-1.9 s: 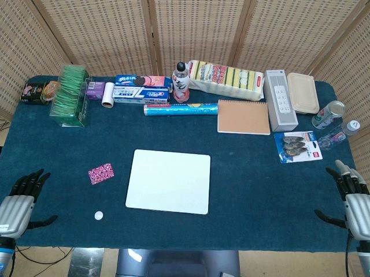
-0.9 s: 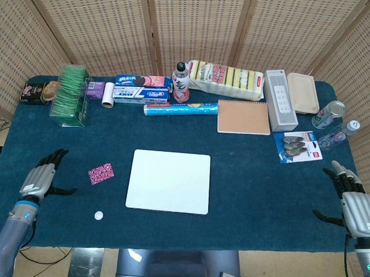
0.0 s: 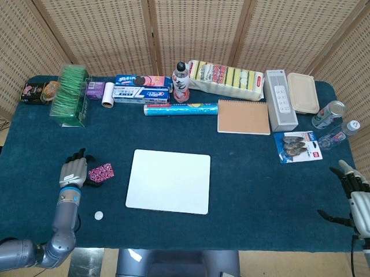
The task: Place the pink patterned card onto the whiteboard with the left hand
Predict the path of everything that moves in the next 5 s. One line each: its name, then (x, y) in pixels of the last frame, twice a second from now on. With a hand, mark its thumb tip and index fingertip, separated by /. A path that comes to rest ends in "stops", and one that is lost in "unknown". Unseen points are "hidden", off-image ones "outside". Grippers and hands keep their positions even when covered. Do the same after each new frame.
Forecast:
pink patterned card: (101, 174) (101, 174) (101, 174) (101, 173) (99, 172) (100, 171) (113, 168) (136, 170) (152, 176) stops
left robot hand: (102, 184)/(95, 160) (104, 183)/(97, 162) (106, 182)/(99, 164) (105, 181)/(98, 165) (103, 181)/(96, 165) (103, 179)/(96, 163) (115, 177)/(111, 159) (137, 179)/(135, 160) (152, 185)/(153, 158) (146, 185)/(152, 148) (110, 207)/(122, 170)

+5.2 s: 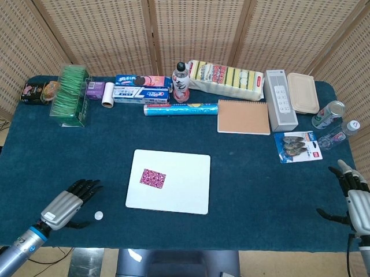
white round magnet: (99, 215) (99, 215) (99, 215) (99, 215) (98, 215) (105, 205) (125, 188) (145, 180) (147, 177) stops
left robot hand: (90, 223)/(103, 186) (87, 229)/(100, 197) (98, 223)/(105, 204) (99, 222)/(103, 207) (98, 220)/(100, 207) (105, 210)/(106, 197) (126, 193)/(126, 180) (146, 186)/(145, 174) (148, 182)/(147, 171) (147, 182)/(146, 167) (142, 180)/(147, 146)
right robot hand: (316, 209)/(328, 167) (318, 208)/(331, 166) (320, 207)/(334, 165) (320, 207)/(334, 166) (321, 207)/(334, 165) (320, 207)/(333, 166) (321, 207)/(333, 166) (322, 206)/(334, 165) (322, 206)/(335, 164) stops

